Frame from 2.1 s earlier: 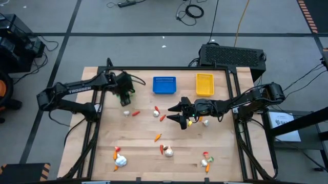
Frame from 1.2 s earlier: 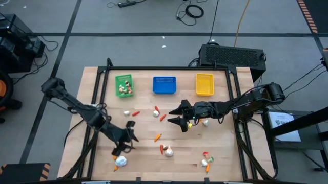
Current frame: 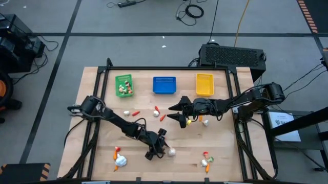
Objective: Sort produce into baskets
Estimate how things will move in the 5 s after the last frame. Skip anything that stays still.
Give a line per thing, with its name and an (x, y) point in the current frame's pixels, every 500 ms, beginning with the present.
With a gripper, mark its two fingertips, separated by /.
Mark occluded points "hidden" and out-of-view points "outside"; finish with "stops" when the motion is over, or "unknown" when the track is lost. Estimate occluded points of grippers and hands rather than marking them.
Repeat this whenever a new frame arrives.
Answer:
brown-capped mushroom: (166, 148) hidden hidden hidden hidden hidden hidden hidden hidden (126, 90) (126, 90)
robot's left gripper: (168, 147)/(165, 153) (167, 145)/(164, 151) (166, 144)/(163, 150) (165, 145)/(164, 147) (149, 115)/(148, 118) (127, 86)/(128, 88) (123, 84)/(125, 86) (122, 83)/(125, 86) (129, 82)/(133, 87) (147, 112)/(143, 119) (147, 118)/(142, 126)
robot's right gripper: (167, 115)/(168, 109) (167, 115)/(168, 109) (167, 115)/(168, 109) (167, 115)/(168, 109) (167, 115)/(169, 109) (167, 115)/(169, 109) (167, 114)/(168, 108) (167, 114)/(168, 108) (165, 126)/(165, 118) (188, 146)/(190, 138) (198, 155)/(204, 149)

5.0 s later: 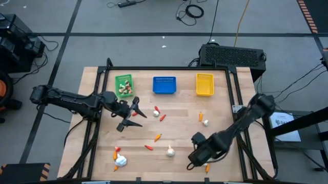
robot's left gripper: (147, 118)/(142, 126) (149, 117)/(146, 125) (150, 117)/(146, 125) (150, 117)/(146, 125) (152, 118)/(149, 126) (157, 118)/(154, 127) (158, 111)/(157, 119) (158, 109)/(157, 117) (158, 108)/(158, 115) (158, 105)/(158, 113) (158, 106)/(158, 111)
robot's right gripper: (198, 155)/(204, 149) (201, 156)/(207, 150) (204, 157)/(210, 151) (203, 150)/(205, 149) (180, 128)/(181, 127) (161, 123)/(162, 121) (159, 117)/(160, 115) (159, 110)/(161, 108) (156, 107)/(158, 106) stops

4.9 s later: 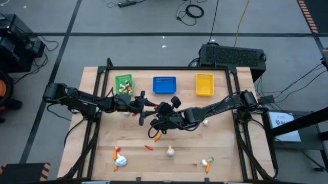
red-capped mushroom: (157, 108) (157, 107) (157, 107) (140, 92) (129, 84) (128, 85) hidden (127, 88) stops
robot's left gripper: (158, 106)/(158, 112) (158, 108)/(158, 110) (158, 109)/(158, 109) (144, 95)/(144, 95) (125, 85)/(125, 85) (122, 84)/(126, 86) (138, 89)/(140, 92) (149, 100)/(150, 105) (152, 105)/(152, 111) (155, 104)/(156, 112) (155, 104)/(156, 112)
robot's right gripper: (156, 107)/(157, 106) (155, 108)/(157, 106) (154, 111)/(158, 105) (165, 118)/(170, 111) (165, 120)/(170, 113) (167, 127)/(172, 120) (196, 142)/(201, 135) (213, 165)/(212, 156) (213, 166)/(210, 157) (213, 164)/(210, 155) (212, 163)/(211, 155)

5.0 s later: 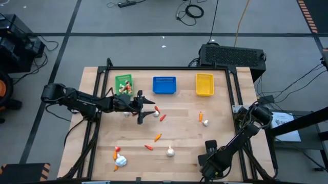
robot's left gripper: (155, 104)/(156, 112) (156, 103)/(156, 111) (157, 113)/(155, 121) (165, 130)/(161, 138) (172, 136)/(167, 143) (172, 136)/(168, 142) (171, 136)/(168, 141) (169, 130)/(166, 135) (168, 131)/(166, 136) (167, 132)/(166, 134) (167, 132)/(167, 132)
robot's right gripper: (212, 163)/(211, 155) (211, 159)/(210, 156) (205, 148)/(205, 145) (187, 149)/(187, 146) (172, 142)/(172, 139) (170, 139)/(171, 136) (167, 137)/(168, 134) (167, 135)/(168, 132) (167, 135)/(168, 132) (167, 134)/(167, 132) (166, 134)/(167, 129)

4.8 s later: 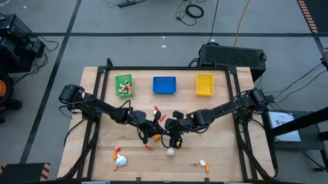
robot's left gripper: (167, 133)/(166, 133) (165, 125)/(165, 126) (143, 98)/(143, 98) (128, 86)/(128, 86) (123, 84)/(125, 86) (122, 84)/(124, 87) (127, 92)/(129, 96) (143, 117)/(142, 122) (142, 115)/(142, 120) (124, 141)/(122, 145) (117, 145)/(116, 150)
robot's right gripper: (167, 134)/(167, 131) (168, 133)/(169, 125) (168, 124)/(170, 116) (168, 124)/(170, 115) (168, 121)/(169, 113) (164, 117)/(165, 108) (172, 117)/(173, 108) (172, 119)/(174, 110) (166, 111)/(168, 102) (158, 116)/(159, 107) (158, 115)/(158, 106)

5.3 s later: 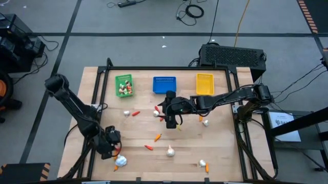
red-capped mushroom: (117, 149) (118, 149) (118, 148) hidden hidden hidden hidden hidden (126, 83) stops
robot's left gripper: (117, 145)/(117, 150) (118, 147)/(117, 152) (118, 146)/(118, 150) (117, 145)/(117, 150) (121, 142)/(121, 144) (134, 101)/(134, 103) (125, 79)/(127, 81) (123, 78)/(127, 82) (124, 83)/(129, 87) (134, 91)/(136, 96) (136, 98)/(137, 103)
robot's right gripper: (157, 115)/(158, 106) (157, 115)/(158, 106) (157, 115)/(157, 106) (157, 115)/(157, 106) (165, 118)/(165, 108) (174, 114)/(175, 104) (174, 113)/(175, 103) (175, 113)/(176, 104) (168, 115)/(169, 106) (157, 126)/(157, 117) (156, 141)/(154, 133)

